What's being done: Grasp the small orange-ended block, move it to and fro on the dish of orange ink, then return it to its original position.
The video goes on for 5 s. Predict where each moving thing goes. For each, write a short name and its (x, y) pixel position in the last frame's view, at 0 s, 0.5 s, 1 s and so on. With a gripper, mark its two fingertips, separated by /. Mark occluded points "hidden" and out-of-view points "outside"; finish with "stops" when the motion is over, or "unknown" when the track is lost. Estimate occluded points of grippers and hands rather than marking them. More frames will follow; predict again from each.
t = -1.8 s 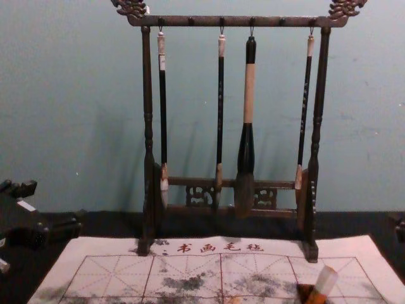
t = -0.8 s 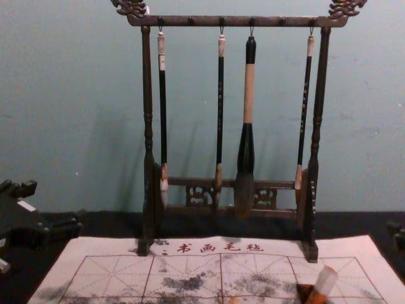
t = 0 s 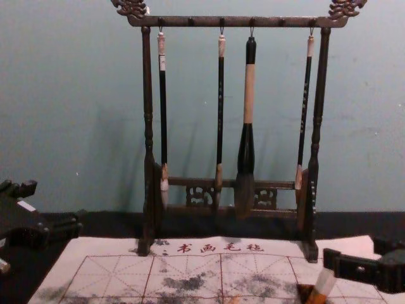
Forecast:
small orange-ended block: (320, 292) (320, 292) (320, 292) (320, 292) (320, 292) (320, 292) (320, 287) (320, 259) (308, 220) (274, 238) (239, 272)
robot's right gripper: (330, 254)/(378, 241) (307, 259)/(356, 255) (304, 266)/(354, 268) (303, 266)/(353, 268) (312, 266)/(344, 268) (326, 267)/(334, 267) (327, 267)/(334, 267) (330, 230)/(337, 229) (315, 184)/(321, 181) (269, 204)/(273, 198) (237, 242)/(239, 236)

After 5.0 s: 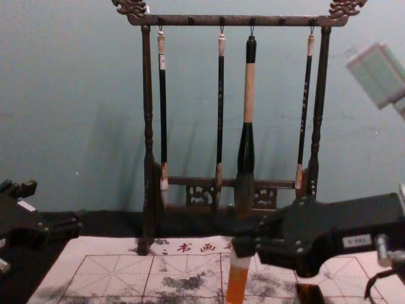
small orange-ended block: (239, 272) (232, 290) (229, 292) (226, 295) (228, 297) (235, 296) (239, 299) (239, 303) hidden (211, 303) (213, 296)
robot's right gripper: (237, 242)/(239, 236) (227, 266)/(229, 259) (224, 267)/(227, 260) (220, 270)/(223, 264) (222, 272)/(225, 266) (231, 271)/(233, 265) (237, 278)/(239, 272) (232, 285)/(235, 278) (216, 288)/(219, 281) (203, 284)/(206, 277) (206, 270)/(209, 264)

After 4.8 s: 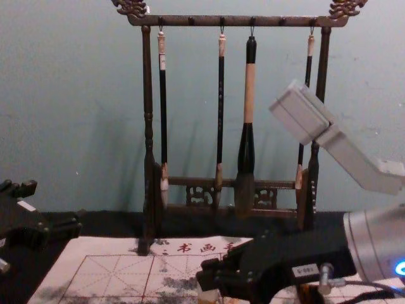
small orange-ended block: (208, 300) (220, 290) (235, 294) (242, 301) (231, 303) (216, 302) (210, 301) (221, 298) (231, 295) (238, 300) (239, 303)
robot's right gripper: (202, 277)/(205, 271) (214, 265)/(217, 259) (231, 269)/(233, 263) (238, 281)/(241, 275) (227, 294)/(230, 286) (208, 288)/(211, 281) (199, 280)/(202, 273) (209, 269)/(212, 263) (226, 270)/(229, 263) (237, 276)/(239, 270) (230, 286)/(233, 279)

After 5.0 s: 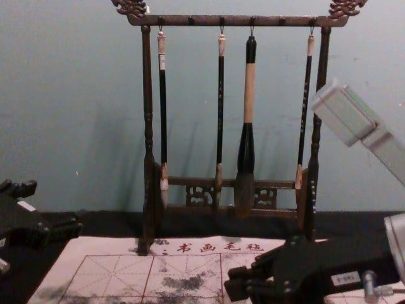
small orange-ended block: (239, 303) hidden (210, 302) (211, 300) (216, 295) (231, 277) (251, 250) (278, 228) (319, 232) (323, 256) (318, 267)
robot's right gripper: (230, 286)/(233, 279) (215, 288)/(217, 281) (202, 282)/(205, 275) (202, 277)/(205, 271) (210, 272)/(213, 266) (217, 266)/(221, 260) (226, 247)/(230, 242) (282, 190)/(287, 187) (324, 198)/(329, 195) (324, 224)/(329, 220) (319, 234)/(325, 230)

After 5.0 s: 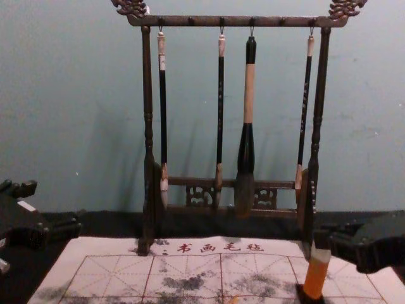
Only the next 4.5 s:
small orange-ended block: (318, 267) (318, 270) (320, 279) (316, 292) stops
robot's right gripper: (319, 234)/(325, 230) (319, 238)/(325, 234) (319, 248)/(325, 244) (315, 269)/(320, 264) (313, 270)/(318, 265) (309, 271)/(319, 263) (298, 278)/(327, 256) (296, 250)/(338, 222) (360, 218)/outside (368, 246)/outside

